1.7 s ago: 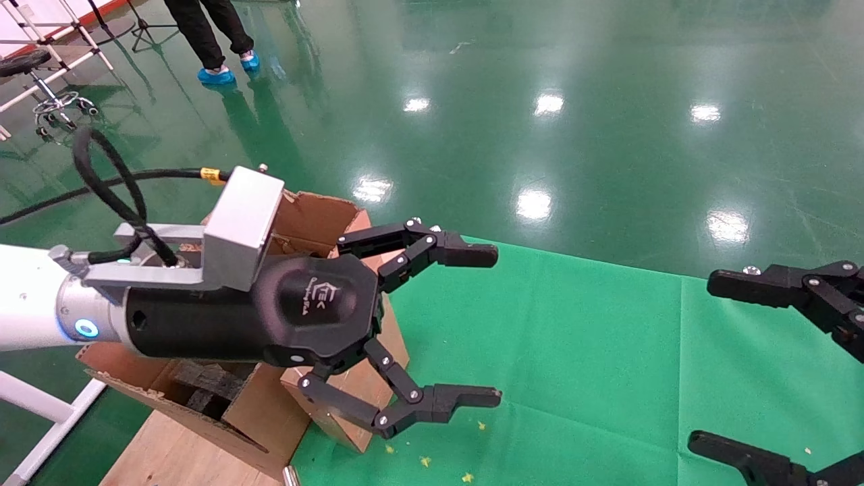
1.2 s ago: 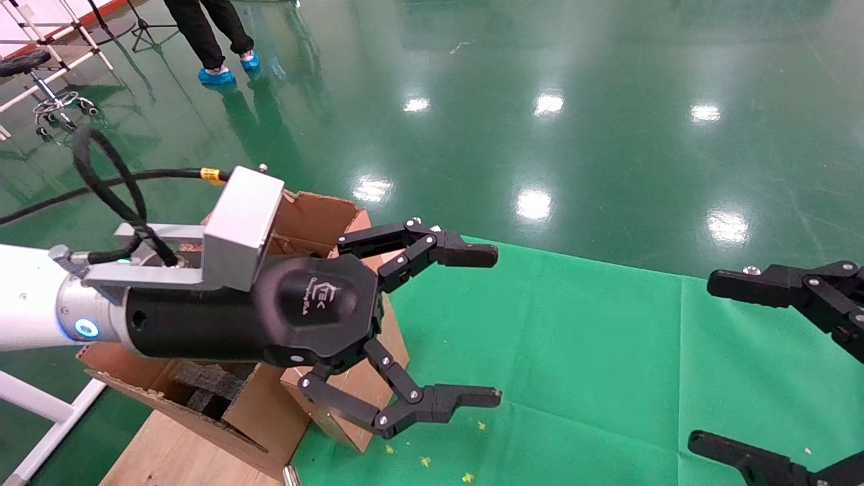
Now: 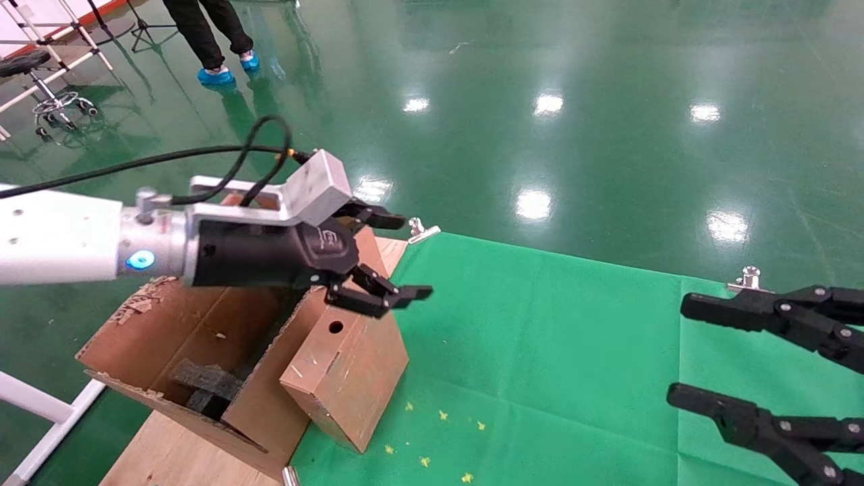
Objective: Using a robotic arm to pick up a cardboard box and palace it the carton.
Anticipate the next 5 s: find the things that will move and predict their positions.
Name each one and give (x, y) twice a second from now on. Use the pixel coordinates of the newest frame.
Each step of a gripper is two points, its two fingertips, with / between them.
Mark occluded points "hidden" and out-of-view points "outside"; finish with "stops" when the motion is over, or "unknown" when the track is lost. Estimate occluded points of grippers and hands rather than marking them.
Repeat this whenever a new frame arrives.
small cardboard box: (346, 359) (350, 362) (350, 364) (344, 361) (344, 360) (344, 360) (344, 360) (358, 293) (252, 112) (186, 250) (196, 276)
robot's left gripper: (424, 293)/(407, 234) (377, 295)/(347, 260) (381, 298)/(348, 267) (372, 331)/(341, 298) (367, 345)/(338, 308) (367, 344)/(339, 309) (367, 339)/(344, 311) (361, 243)/(347, 228) (241, 110)/(228, 100) (195, 208)/(183, 198) (193, 243)/(181, 233)
robot's right gripper: (813, 448)/(820, 348) (799, 410)/(803, 373) (798, 395)/(799, 386) (798, 394)/(799, 387) (798, 394)/(799, 386) (799, 398)/(800, 382) (803, 425)/(809, 362) (825, 467)/(832, 339) outside/(848, 330) stops

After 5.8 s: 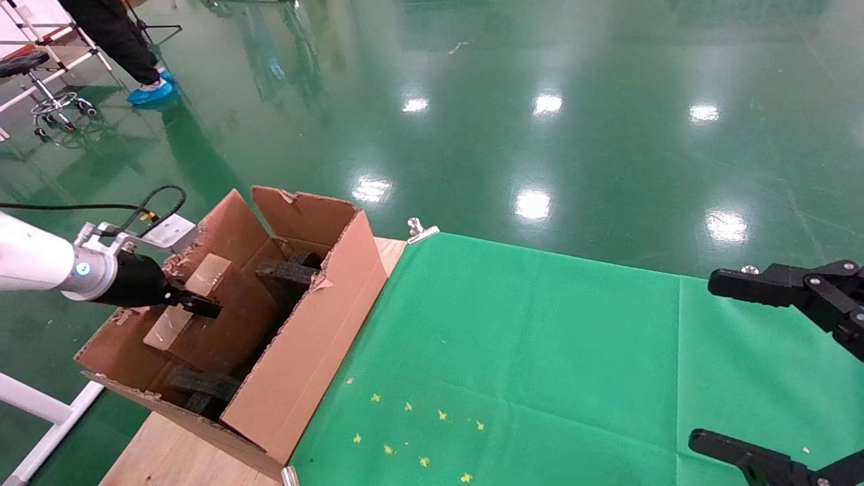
small cardboard box: (212, 319) (231, 328) (250, 338) (262, 344) stops
robot's left gripper: (212, 299)/(201, 291) (212, 306)/(201, 297) (214, 309)/(195, 294) (238, 261)/(210, 241) (249, 216)/(219, 193) (303, 202)/(277, 172) (373, 211)/(352, 169) (438, 260)/(424, 194) (489, 371)/(488, 259) (495, 400)/(496, 275) (492, 387)/(493, 268)

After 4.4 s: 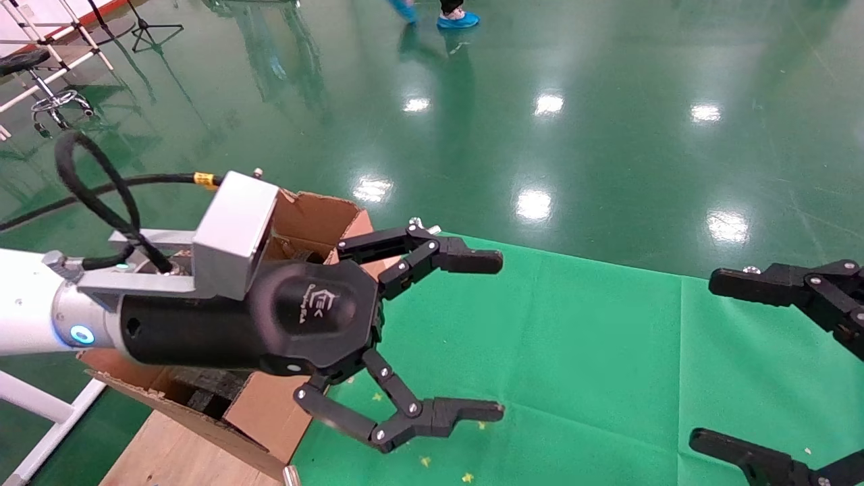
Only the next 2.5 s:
robot's left gripper: (495, 404)/(498, 277) (493, 389)/(493, 269) (492, 384)/(492, 266) stops

